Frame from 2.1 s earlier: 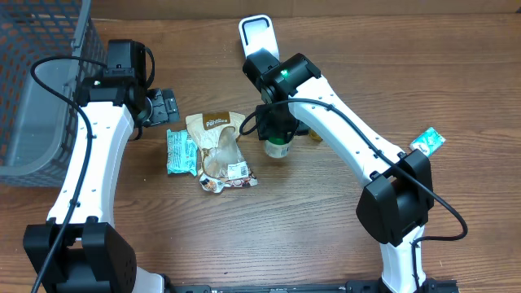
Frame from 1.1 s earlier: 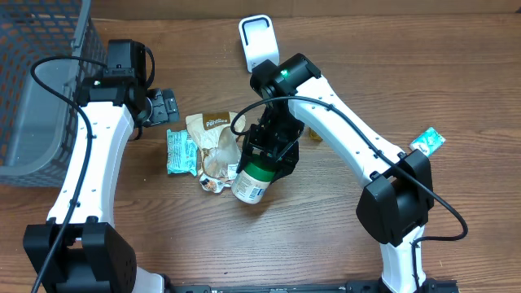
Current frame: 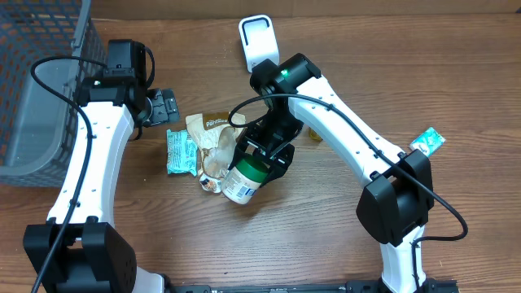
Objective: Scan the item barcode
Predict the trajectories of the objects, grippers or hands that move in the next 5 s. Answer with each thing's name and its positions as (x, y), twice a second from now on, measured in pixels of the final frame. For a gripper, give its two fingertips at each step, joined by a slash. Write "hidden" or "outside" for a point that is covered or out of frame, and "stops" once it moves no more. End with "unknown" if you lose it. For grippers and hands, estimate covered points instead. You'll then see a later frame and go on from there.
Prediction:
white jar with green lid: (244, 179) (268, 150) (262, 82) (243, 20) hidden hidden hidden (243, 3) (296, 16) (340, 50) (380, 88)
robot's right gripper: (236, 171)/(260, 184) (263, 139)/(286, 145) (252, 61)/(278, 57) (239, 7)/(265, 2) (250, 6)/(273, 4) outside (244, 6)/(263, 7) outside/(264, 1) (300, 12)/(321, 17) (393, 77)/(416, 86) (412, 102)/(434, 110)

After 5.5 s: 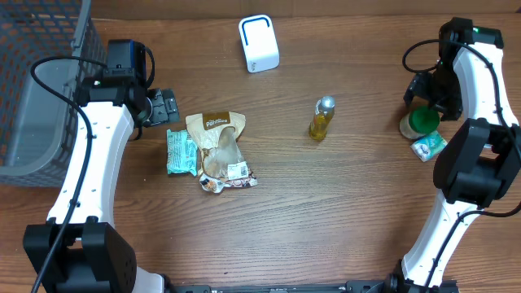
robot's right gripper: (411, 107)/(442, 119) (418, 87)/(456, 102) (419, 59)/(458, 79) stops

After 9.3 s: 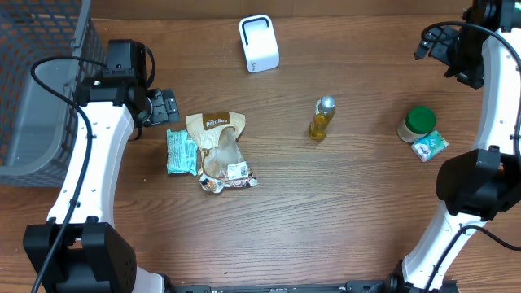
robot's right gripper: (418, 58)/(458, 77) (403, 57)/(427, 70) (340, 74)/(378, 81) (311, 87)/(354, 92) (305, 109)/(347, 114) (304, 117)/(345, 120) (304, 117)/(345, 120) (304, 117)/(345, 120) (304, 116)/(345, 118) (305, 113)/(343, 114) (309, 111)/(338, 110)

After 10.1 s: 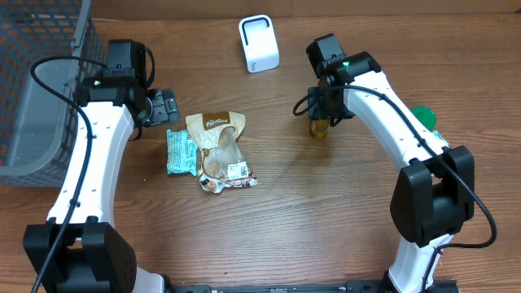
bottle of yellow liquid: (322, 119) (322, 120) (321, 122) (301, 110) (292, 115) (289, 125) (285, 135) (286, 142) (286, 148) (287, 157) (287, 164)
robot's right gripper: (318, 113)/(336, 112) (317, 111)/(336, 110) (321, 110)/(332, 110) (305, 96)/(317, 95) (302, 115)/(309, 113) (299, 119)/(305, 117) (297, 120)/(303, 119) (297, 128)/(302, 127) (299, 135)/(304, 135) (300, 139)/(305, 140) (289, 157)/(293, 155)

